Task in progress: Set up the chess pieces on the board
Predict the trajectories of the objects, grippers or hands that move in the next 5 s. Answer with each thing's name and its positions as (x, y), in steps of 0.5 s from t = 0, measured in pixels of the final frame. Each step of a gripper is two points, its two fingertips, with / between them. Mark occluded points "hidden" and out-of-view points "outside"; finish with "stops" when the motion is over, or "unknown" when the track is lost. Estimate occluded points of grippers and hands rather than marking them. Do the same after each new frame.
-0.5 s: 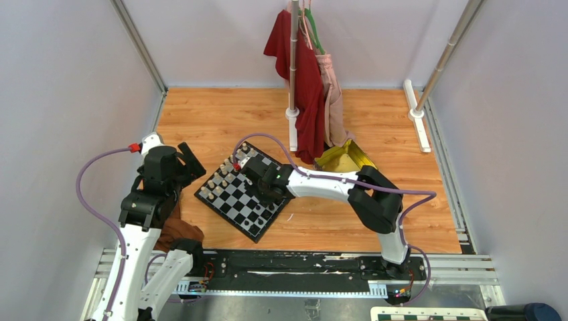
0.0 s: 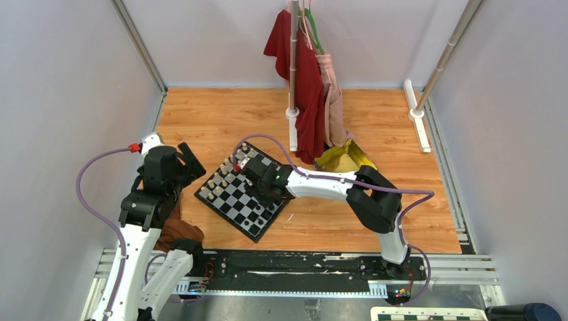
yellow metal tin: (346, 168) (346, 168) (346, 168) (346, 168) (346, 168) (346, 168) (353, 173) (367, 175) (383, 175) (380, 171) (376, 162)
robot's right gripper: (261, 203)/(265, 199) (259, 200)/(262, 196) (262, 179)/(268, 174) (312, 176)/(321, 171) (325, 176)/(335, 172) (323, 179)/(330, 176) (328, 178)/(328, 178) (339, 177)/(339, 177) (359, 169)/(359, 169) (355, 164)/(355, 164) (352, 158)/(353, 158)

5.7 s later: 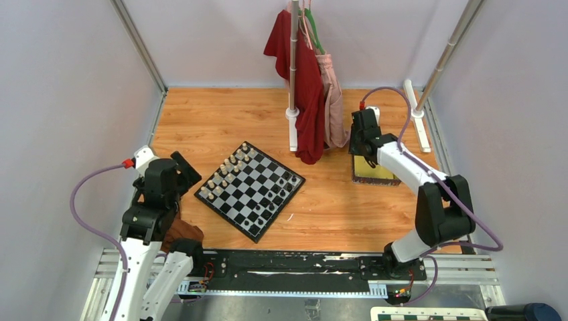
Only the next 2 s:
robot's left gripper: (168, 186)/(192, 169) (173, 201)/(195, 183) (185, 212)/(203, 195) (190, 208)/(209, 195) (187, 168)/(212, 159)
robot's right gripper: (354, 148)/(363, 149) (351, 147)/(360, 147) (330, 165)/(335, 164) (321, 170)/(328, 167) (319, 163)/(335, 157)

